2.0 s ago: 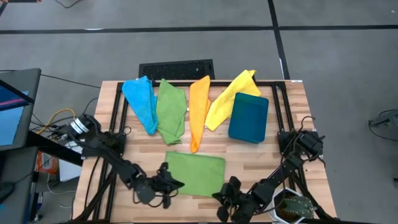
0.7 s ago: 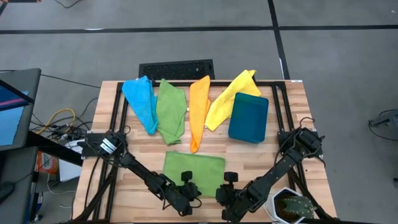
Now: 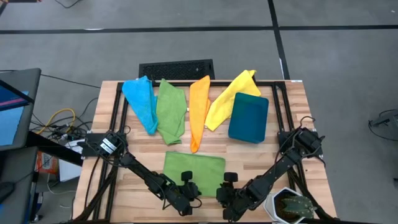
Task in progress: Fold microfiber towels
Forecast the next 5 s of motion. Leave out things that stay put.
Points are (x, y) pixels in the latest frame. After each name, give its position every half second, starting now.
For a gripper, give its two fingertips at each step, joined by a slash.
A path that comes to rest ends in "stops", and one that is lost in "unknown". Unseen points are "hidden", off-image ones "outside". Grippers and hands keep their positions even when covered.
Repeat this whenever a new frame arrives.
robot's left gripper: (200, 194)/(200, 194) (203, 194)/(203, 194) (201, 189)/(201, 189) (198, 189)/(198, 189) (196, 189)/(196, 189) (193, 185)/(193, 185) (180, 179)/(180, 179) (179, 175)/(179, 175) (184, 175)/(184, 175) (186, 172)/(186, 172) (186, 172)/(186, 172)
robot's right gripper: (218, 200)/(219, 190) (220, 199)/(220, 190) (219, 201)/(219, 193) (221, 198)/(221, 193) (216, 195)/(216, 194) (203, 191)/(203, 191) (196, 189)/(196, 188) (189, 188)/(189, 187) (186, 190)/(186, 188) (183, 188)/(183, 187) (183, 188)/(183, 187)

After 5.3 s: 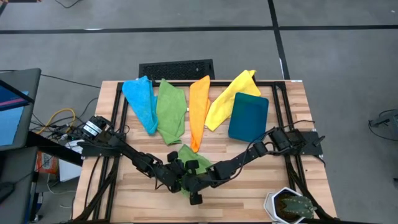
robot's left gripper: (187, 172)/(187, 172) (183, 169)/(183, 169) (184, 166)/(184, 166) (186, 169)/(186, 169) (188, 180)/(188, 180) (179, 181)/(179, 181) (180, 176)/(180, 176) (180, 186)/(180, 186) (177, 183)/(177, 183) stops
robot's right gripper: (182, 185)/(182, 183) (181, 188)/(180, 180) (183, 182)/(183, 174) (192, 173)/(193, 168) (193, 175)/(193, 170) (193, 175)/(193, 170) (190, 172)/(191, 167) (193, 168)/(194, 163) (196, 165)/(197, 160) (192, 165)/(193, 160) (183, 192)/(183, 187)

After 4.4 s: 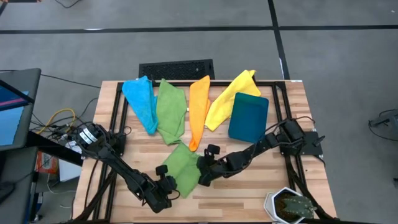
robot's left gripper: (176, 185)/(176, 185) (176, 185)/(176, 185) (176, 184)/(176, 184) (177, 183)/(177, 183) (164, 169)/(164, 169) (162, 171)/(162, 171) (162, 170)/(162, 170) stops
robot's right gripper: (197, 165)/(198, 160) (184, 190)/(184, 185) (182, 197)/(182, 193) (183, 198)/(183, 194) (182, 189)/(183, 185) (176, 185)/(177, 181) (177, 186)/(178, 182) (171, 190)/(172, 185) (173, 185)/(174, 181) stops

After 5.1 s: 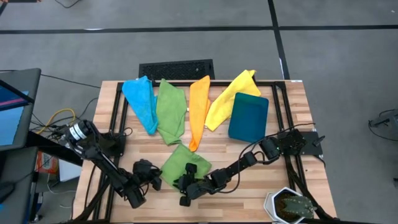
robot's left gripper: (159, 170)/(161, 172) (163, 177)/(163, 177) (167, 178)/(167, 178) (169, 181)/(169, 181) (171, 185)/(171, 185) (179, 184)/(179, 184) (180, 184)/(180, 184) (180, 186)/(180, 186) (186, 189)/(186, 189) (189, 189)/(189, 189) (193, 196)/(193, 196)
robot's right gripper: (174, 184)/(175, 180) (175, 182)/(176, 177) (186, 193)/(188, 189) (185, 195)/(187, 191) (186, 193)/(187, 189) (189, 179)/(191, 176) (187, 179)/(189, 175) (194, 185)/(196, 181) stops

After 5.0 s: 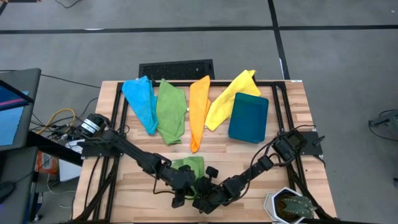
robot's left gripper: (193, 196)/(193, 196) (194, 196)/(194, 196) (194, 197)/(194, 199) (196, 200)/(195, 207) (165, 165)/(166, 171) (165, 166)/(168, 170) (169, 173)/(171, 176) (177, 177)/(177, 177) (186, 169)/(186, 169) (189, 165)/(189, 165) (191, 164)/(191, 164)
robot's right gripper: (193, 186)/(195, 182) (193, 186)/(194, 182) (194, 188)/(195, 184) (193, 188)/(195, 184) (194, 188)/(195, 184) (193, 186)/(195, 182) (193, 186)/(195, 182) (193, 186)/(195, 182) (197, 185)/(198, 181) (204, 187)/(206, 183) (205, 191)/(207, 187)

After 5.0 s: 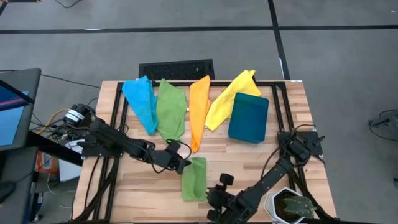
green microfiber towel: (194, 179) (196, 179) (198, 179) (198, 179) (198, 179) (198, 179) (198, 179) (199, 180) (201, 183) stops
robot's left gripper: (191, 164)/(191, 164) (200, 167)/(200, 167) (201, 165)/(201, 165) (201, 166)/(201, 166) (201, 166)/(201, 166) (201, 165)/(201, 165) (200, 166)/(200, 166) (200, 167)/(201, 168) (190, 190)/(190, 190) (191, 183)/(191, 183) (196, 184)/(196, 184)
robot's right gripper: (205, 191)/(207, 187) (200, 191)/(203, 186) (198, 189)/(206, 182) (200, 185)/(208, 181) (196, 177)/(204, 173) (199, 177)/(201, 176) (200, 184)/(201, 184) (204, 189)/(204, 189) (205, 190)/(206, 190) stops

